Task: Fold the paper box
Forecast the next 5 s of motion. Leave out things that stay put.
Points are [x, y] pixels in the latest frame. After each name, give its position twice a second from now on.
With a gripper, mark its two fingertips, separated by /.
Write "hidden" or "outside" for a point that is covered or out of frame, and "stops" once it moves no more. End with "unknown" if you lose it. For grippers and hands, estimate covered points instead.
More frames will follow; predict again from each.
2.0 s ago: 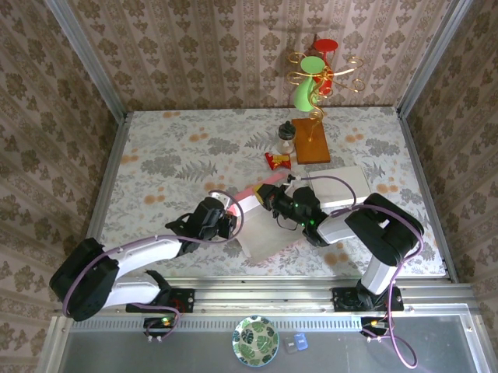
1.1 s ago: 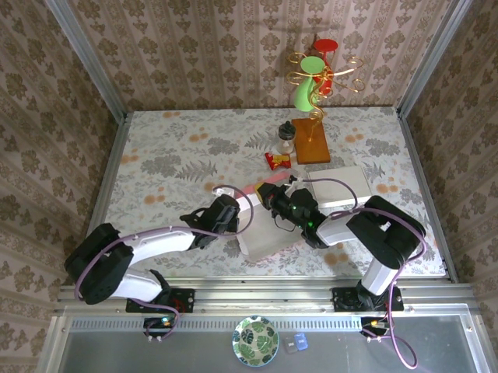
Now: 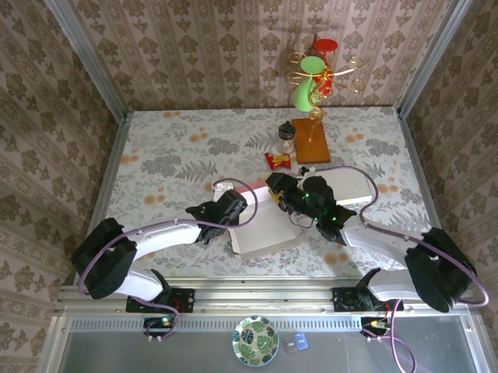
pink paper box: [265, 220] [266, 213] [271, 193] [273, 191] [274, 191] [274, 191] [274, 193] [275, 195] [278, 196] [281, 195] [285, 194]
robot's left gripper: [226, 207]/[227, 207] [226, 200]/[227, 200] [238, 186]/[239, 186] [246, 191]/[246, 191] [247, 192]/[247, 192] [247, 191]/[248, 191] [246, 192]/[247, 192] [246, 193]/[247, 193] [247, 194]/[248, 194] [248, 191]/[249, 192] [247, 190]/[248, 190]
robot's right gripper: [265, 179]/[269, 190] [299, 168]/[305, 178] [312, 167]/[320, 171] [312, 166]/[319, 166] [307, 168]/[314, 169] [306, 165]/[313, 165] [301, 171]/[308, 169] [299, 174]/[308, 170] [296, 173]/[306, 168] [306, 170]/[311, 168] [311, 168]/[314, 167]

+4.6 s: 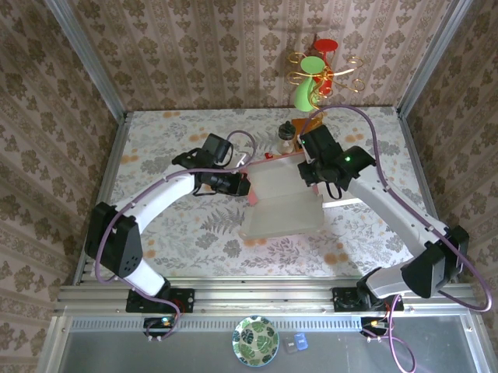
pink paper box: [282, 195] [286, 194] [289, 194] [284, 197] [276, 202] [268, 207] [267, 209] stops
robot's left gripper: [248, 191]/[249, 191] [247, 190]/[248, 190] [250, 190]/[251, 190] [247, 195]/[248, 195] [243, 208]/[245, 208] [240, 203]/[244, 202] [242, 202]/[242, 202] [233, 201]/[238, 200] [230, 196]/[238, 196] [233, 194]/[240, 193] [236, 197]/[240, 197]
robot's right gripper: [309, 169]/[313, 168] [312, 168]/[315, 167] [316, 168]/[317, 168] [310, 175]/[311, 175] [303, 193]/[304, 193] [301, 194]/[302, 193] [300, 194]/[301, 193] stops

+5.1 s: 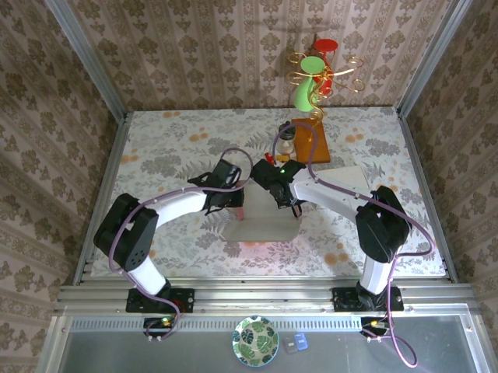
robot's left gripper: [237, 198]/[240, 198] [236, 199]/[238, 199] [234, 198]/[243, 197] [208, 196]/[215, 194] [218, 219]/[223, 217] [236, 216]/[241, 214] [239, 212]/[243, 209] [238, 211]/[243, 209] [236, 208]/[241, 206] [233, 198]/[238, 196] [241, 191]/[245, 188]
robot's right gripper: [297, 196]/[298, 195] [296, 197]/[297, 197] [299, 200]/[300, 200] [306, 218]/[306, 218] [292, 237]/[292, 238] [279, 224]/[288, 236] [287, 197]/[297, 200] [285, 210]/[295, 209] [283, 208]/[287, 208] [282, 211]/[286, 212] [282, 224]/[285, 227]

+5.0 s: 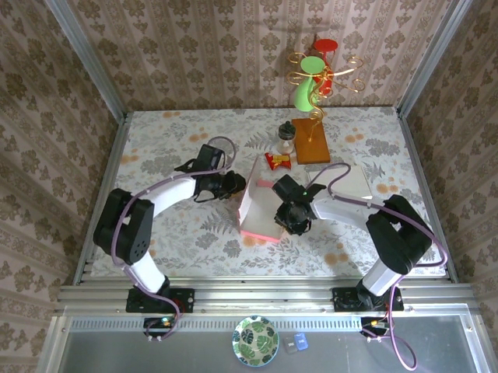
pink paper box: [261, 204] [262, 204] [263, 205] [264, 205] [265, 205] [270, 207] stops
robot's left gripper: [241, 190]/[246, 188] [249, 181]/[254, 179] [256, 178]/[261, 176] [258, 174]/[262, 172] [262, 174]/[266, 173] [276, 177]/[280, 176] [275, 180]/[279, 179] [276, 177]/[280, 176] [270, 177]/[275, 176] [221, 166]/[230, 165] [233, 195]/[242, 197]
robot's right gripper: [281, 225]/[285, 228] [272, 227]/[275, 233] [269, 216]/[277, 230] [299, 184]/[313, 192] [296, 185]/[309, 177] [292, 186]/[302, 174] [291, 179]/[300, 168] [290, 174]/[293, 170] [293, 173]/[293, 173] [299, 176]/[300, 175] [300, 177]/[300, 177]

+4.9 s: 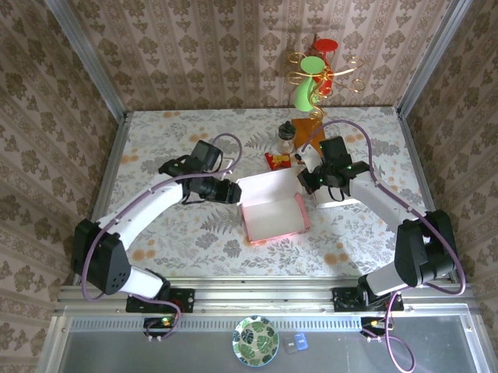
pink paper box: [272, 207] [272, 207] [269, 207] [266, 203] [260, 192] [252, 186] [249, 195] [248, 200] [253, 203] stops
robot's left gripper: [228, 196]/[238, 197] [229, 193]/[238, 195] [232, 195]/[236, 196] [234, 191]/[234, 191] [232, 178]/[232, 178] [225, 169]/[225, 169] [222, 181]/[222, 181] [220, 189]/[220, 189] [224, 192]/[225, 192] stops
robot's right gripper: [300, 177]/[300, 176] [300, 178]/[301, 178] [298, 180]/[298, 180] [295, 180]/[296, 180] [290, 169]/[291, 169] [279, 161]/[280, 161] [275, 174]/[275, 174] [270, 182]/[276, 181] [266, 193]/[285, 190] [269, 207]/[292, 203] [296, 162]/[311, 167]

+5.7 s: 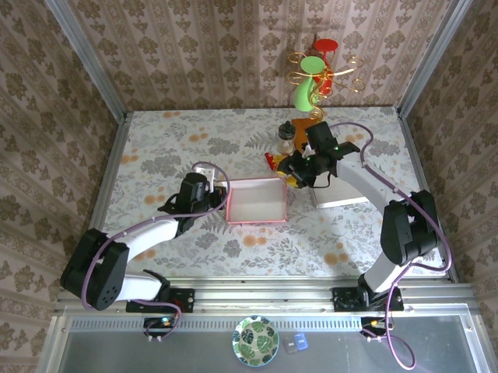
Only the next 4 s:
robot's left gripper: [224, 189]/[225, 189] [226, 189]/[226, 189] [228, 187]/[228, 187] [230, 192]/[231, 193] [226, 201]/[235, 202] [222, 212]/[231, 209] [207, 187]/[218, 182] [219, 192]/[230, 189] [219, 202]/[229, 199]
robot's right gripper: [278, 173]/[286, 180] [279, 180]/[285, 187] [279, 180]/[284, 186] [281, 193]/[286, 197] [281, 196]/[286, 199] stops

